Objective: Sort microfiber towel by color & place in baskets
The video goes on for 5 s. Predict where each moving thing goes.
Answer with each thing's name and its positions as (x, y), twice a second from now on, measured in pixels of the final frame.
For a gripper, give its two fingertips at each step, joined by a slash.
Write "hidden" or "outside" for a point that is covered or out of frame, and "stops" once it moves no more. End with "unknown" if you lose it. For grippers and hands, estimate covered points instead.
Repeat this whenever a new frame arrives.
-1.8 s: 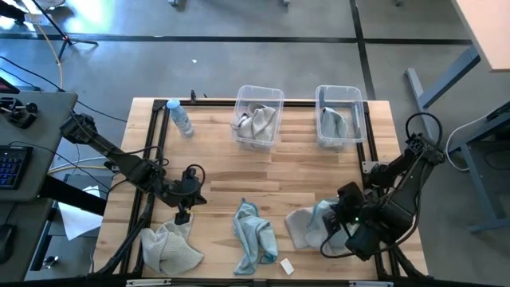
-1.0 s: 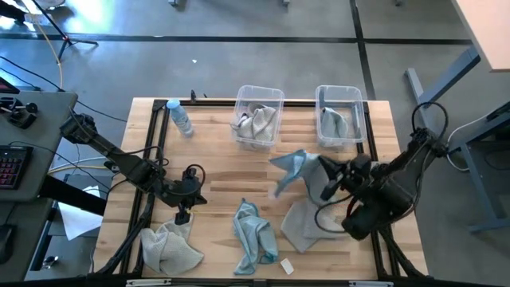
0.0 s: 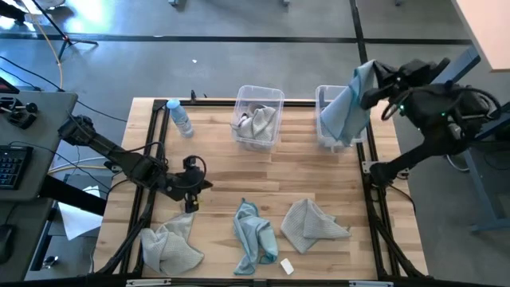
light blue towel: (348, 109) (345, 115) (342, 120) (339, 126) stops
robot's left gripper: (212, 185)/(212, 185) (215, 176)/(215, 176) (216, 175)/(216, 175) (217, 177)/(217, 177) (217, 176)/(217, 176) (217, 171)/(217, 171) (217, 171)/(217, 171) (217, 175)/(217, 175) (216, 175)/(217, 177) (215, 184)/(216, 188) (221, 191)/(222, 192)
robot's right gripper: (373, 63)/(373, 63) (369, 55)/(369, 55) (360, 83)/(360, 83) (341, 114)/(341, 114) (342, 107)/(342, 107) (339, 100)/(342, 100) (327, 109)/(329, 108) (302, 145)/(302, 145) (307, 182)/(307, 182) (313, 202)/(313, 202) (319, 206)/(319, 206)

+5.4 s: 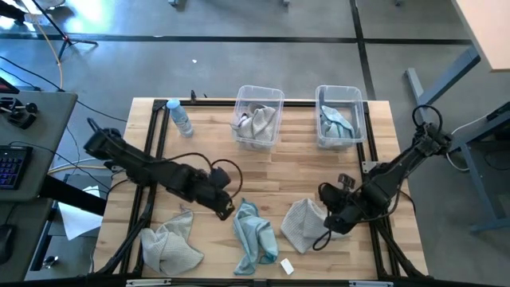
gray waffle towel: (170, 246) (170, 246) (170, 246) (170, 246) (170, 246) (170, 246) (177, 240) (189, 230) (214, 203) (217, 160) (210, 108)
robot's left gripper: (225, 196)/(226, 197) (195, 210)/(196, 211) (187, 212)/(188, 213) (188, 213)/(189, 214) (189, 218)/(193, 219) (189, 217)/(190, 217) (189, 206)/(189, 206) (201, 191)/(201, 191) (211, 170)/(211, 170) (198, 126)/(198, 126) (204, 71)/(204, 71)
robot's right gripper: (325, 202)/(325, 202) (323, 199)/(323, 199) (321, 197)/(321, 197) (320, 198)/(320, 198) (318, 198)/(318, 198) (317, 195)/(317, 195) (316, 194)/(316, 194) (316, 194)/(316, 194) (316, 194)/(316, 194) (314, 189)/(314, 189) (308, 179)/(308, 179)

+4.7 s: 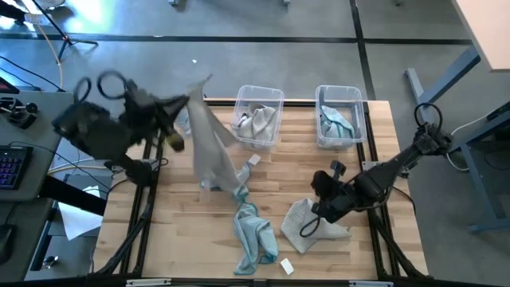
gray waffle towel: (210, 142) (217, 94) (243, 77) (237, 58) (239, 76) (248, 109) (253, 112) (257, 116) (258, 118) (256, 121) (256, 124)
robot's left gripper: (189, 96)/(189, 96) (220, 53)/(220, 53) (233, 21)/(233, 21) outside (238, 18)/(238, 18) (242, 73)/(242, 73) (243, 111)/(243, 111) (276, 99)/(276, 99) (261, 94)/(261, 94) (256, 108)/(256, 108) (259, 122)/(259, 122)
robot's right gripper: (312, 184)/(312, 184) (308, 176)/(308, 176) (307, 174)/(307, 174) stops

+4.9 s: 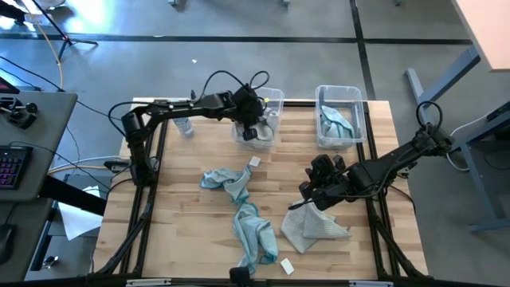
light blue towel with tag: (254, 238) (254, 238) (254, 238) (254, 238) (254, 238) (254, 238) (254, 238) (255, 238) (261, 226) (285, 172) (325, 112)
robot's left gripper: (258, 121)/(258, 121) (260, 115)/(261, 118) (251, 112)/(253, 116) (239, 142)/(239, 143) (226, 184)/(226, 184) (218, 202)/(218, 202) (210, 209)/(210, 209) (202, 209)/(202, 209) (202, 208)/(202, 208) (211, 198)/(211, 198) (217, 180)/(217, 180)
robot's right gripper: (306, 170)/(306, 170) (305, 171)/(305, 171) (304, 172)/(304, 172) (304, 174)/(304, 174) (289, 185)/(289, 184) (274, 206)/(275, 197) (263, 223)/(263, 214) (260, 228)/(260, 223) (266, 219)/(266, 218) (297, 165)/(297, 165) (342, 103)/(342, 103)

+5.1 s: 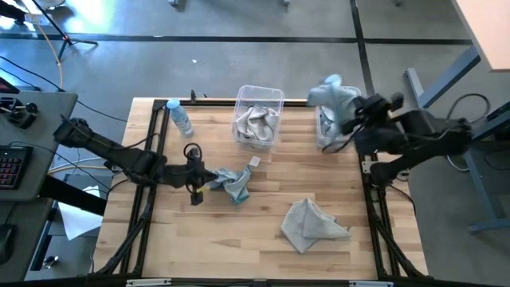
light blue towel with tag: (333, 100) (336, 106) (339, 112) (339, 115) (338, 117) stops
robot's left gripper: (218, 177)/(218, 177) (223, 161)/(223, 161) (224, 159)/(224, 159) (224, 158)/(224, 158) (224, 158)/(224, 158) (224, 160)/(224, 160) (227, 163)/(227, 163) (227, 165)/(227, 165) (227, 170)/(227, 170) (227, 174)/(227, 174) (227, 175)/(227, 175)
robot's right gripper: (352, 96)/(353, 96) (345, 76)/(345, 76) (352, 84)/(352, 84) (345, 96)/(345, 96) (338, 105)/(338, 105) (339, 114)/(339, 114) (334, 112)/(339, 109) (345, 111)/(345, 111) (323, 140)/(323, 140) (314, 182)/(314, 182) (319, 202)/(319, 202)

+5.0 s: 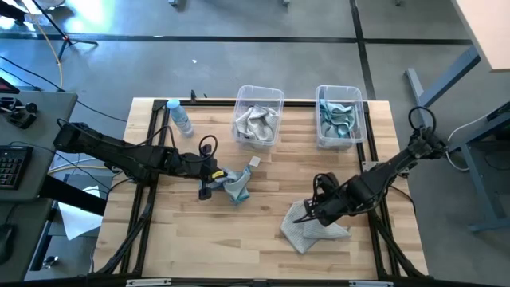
gray waffle towel: (310, 226) (310, 226) (310, 226) (310, 226) (310, 226) (309, 226) (306, 223) (293, 203) (280, 184) (268, 159) (258, 126)
robot's left gripper: (227, 175)/(227, 175) (227, 175)/(227, 175) (227, 175)/(227, 175) (227, 175)/(227, 175) (227, 177)/(227, 177) (227, 177)/(227, 177) (227, 179)/(227, 179) (233, 174)/(233, 174) (237, 142)/(237, 142) (240, 135)/(242, 144) (235, 141)/(236, 144)
robot's right gripper: (319, 202)/(319, 202) (319, 208)/(321, 207) (314, 218)/(320, 215) (310, 220)/(314, 218) (309, 220)/(315, 218) (305, 222)/(313, 219) (300, 214)/(300, 213) (284, 183)/(284, 182) (280, 159)/(280, 159) (278, 157)/(278, 157) (262, 123)/(262, 123)

